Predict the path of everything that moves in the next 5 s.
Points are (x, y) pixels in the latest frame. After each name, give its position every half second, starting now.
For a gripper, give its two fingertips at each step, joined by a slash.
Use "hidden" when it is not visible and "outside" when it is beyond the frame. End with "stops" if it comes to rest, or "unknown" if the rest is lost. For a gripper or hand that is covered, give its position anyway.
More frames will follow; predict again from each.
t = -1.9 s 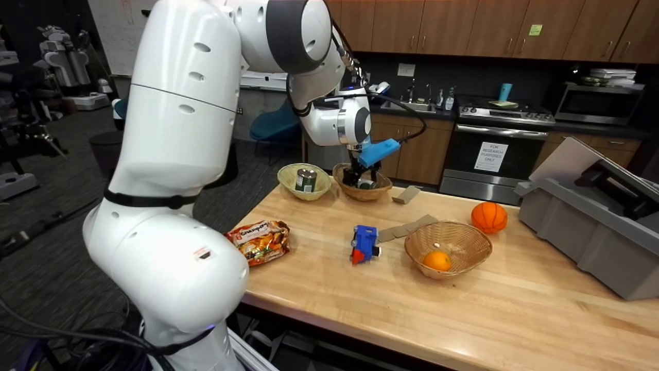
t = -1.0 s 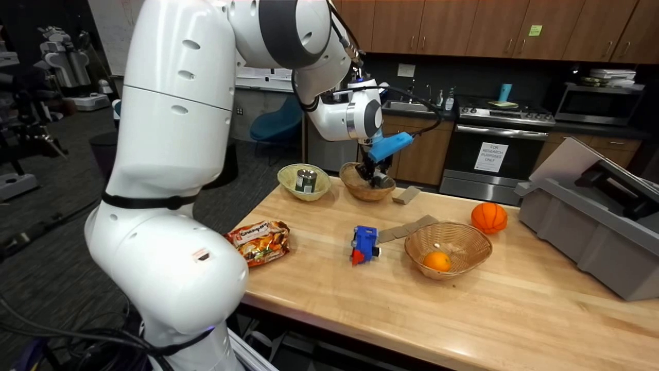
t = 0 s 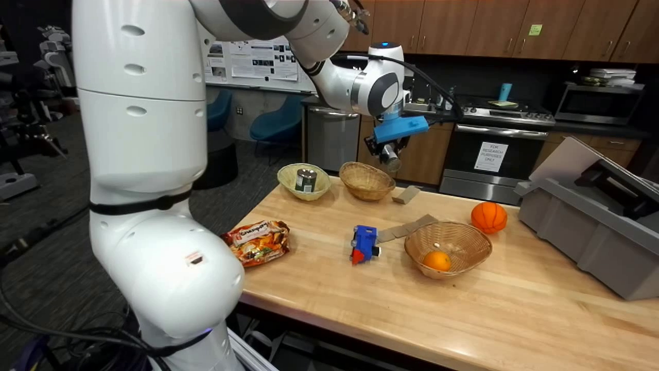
spice jar with black cap: (390, 160) (391, 162) (406, 185) (414, 196) (421, 197) (430, 192) (427, 197) (416, 204) stops
gripper: (395, 158)/(381, 162) (396, 155)/(382, 154) (414, 178)/(399, 176) (425, 195)/(410, 192) (431, 196)/(416, 193) (449, 191)/(434, 188) (440, 186)/(419, 183) (425, 188)/(397, 186) (398, 187)/(370, 186) stops

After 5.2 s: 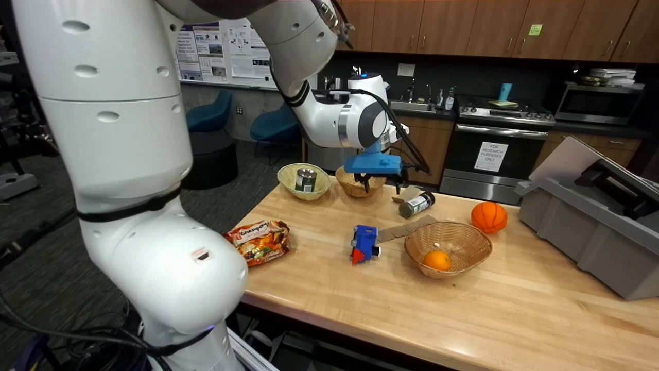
gripper: (397, 192)/(369, 191) (396, 194)/(368, 192) (391, 197)/(363, 195) (377, 206)/(350, 203) (382, 205)/(354, 202) (399, 194)/(368, 192) (408, 201)/(376, 198) (412, 194)/(381, 193) (408, 186)/(379, 186) (409, 207)/(379, 204) (412, 229)/(382, 223)

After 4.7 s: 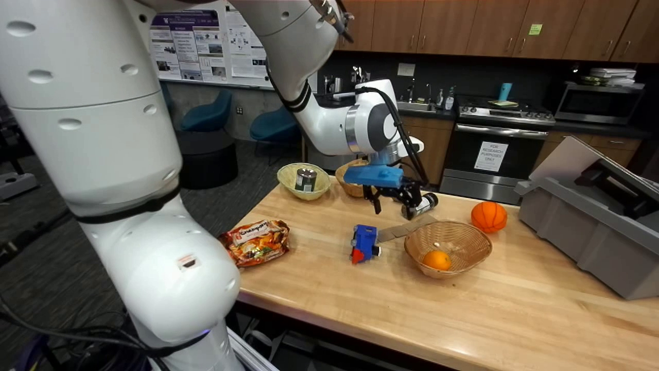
gripper: (409, 218)/(380, 213) (411, 229)/(381, 222) (411, 229)/(381, 222) (426, 225)/(395, 219) (431, 234)/(399, 227) (432, 225)/(402, 216) (432, 230)/(403, 217) (429, 248)/(402, 231) (429, 247)/(404, 231) (429, 259)/(404, 242) (432, 266)/(406, 248)

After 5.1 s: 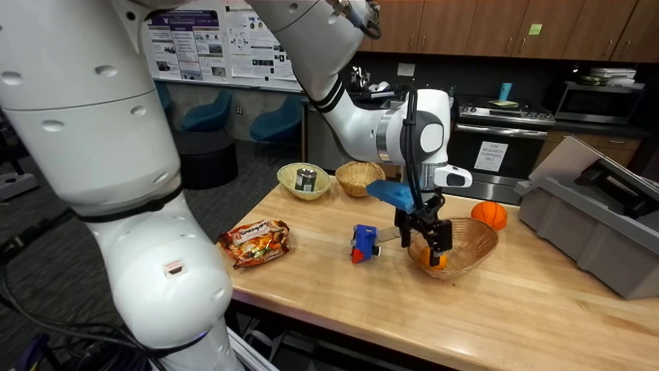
gripper: (433, 266)/(407, 249) (444, 261)/(415, 246) (466, 223)/(433, 213) (451, 214)/(421, 205) (449, 228)/(419, 219) (456, 239)/(424, 229) (457, 240)/(426, 230) (455, 241)/(425, 231) (452, 245)/(422, 234) (445, 253)/(416, 240) (436, 261)/(413, 250)

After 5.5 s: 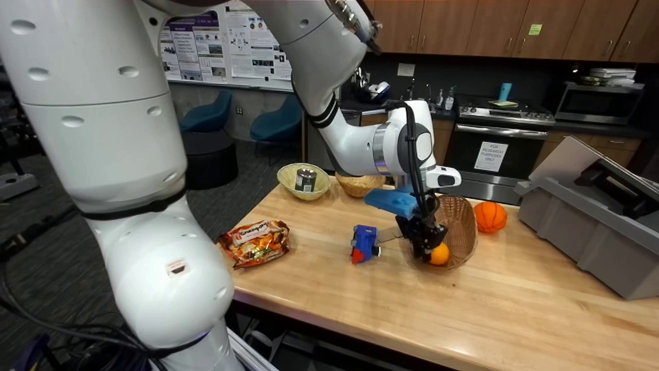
small orange fruit: (437, 254) (441, 252) (443, 251) (445, 250) (445, 250) (445, 250) (448, 253) stops
gripper: (427, 261)/(418, 257) (427, 254)/(427, 254) (438, 247)/(428, 243) (446, 241)/(421, 232) (450, 229)/(419, 222) (456, 228)/(424, 222) (454, 243)/(422, 236) (459, 254)/(426, 246) (450, 259)/(431, 254) (440, 256)/(439, 256) (448, 242)/(435, 239)

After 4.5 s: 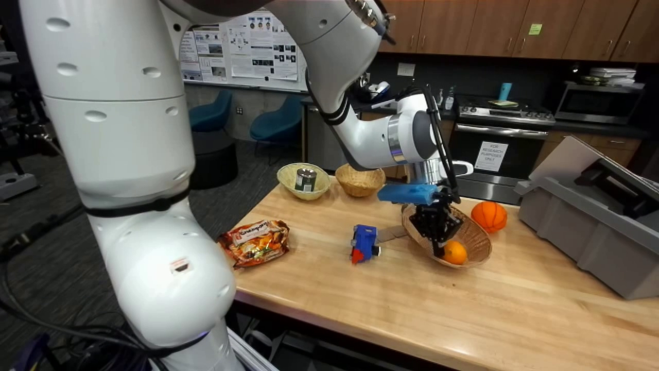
small orange fruit: (453, 254) (452, 253) (452, 253) (452, 253) (452, 253) (452, 253) (452, 252) (451, 251) (452, 249) (457, 229) (451, 200)
gripper: (441, 257)/(439, 256) (447, 243)/(435, 241) (454, 217)/(426, 213) (448, 226)/(417, 220) (461, 237)/(429, 231) (466, 240)/(435, 234) (464, 258)/(434, 250) (462, 262)/(443, 257) (462, 260)/(444, 255) (468, 237)/(449, 232) (465, 206)/(446, 204)

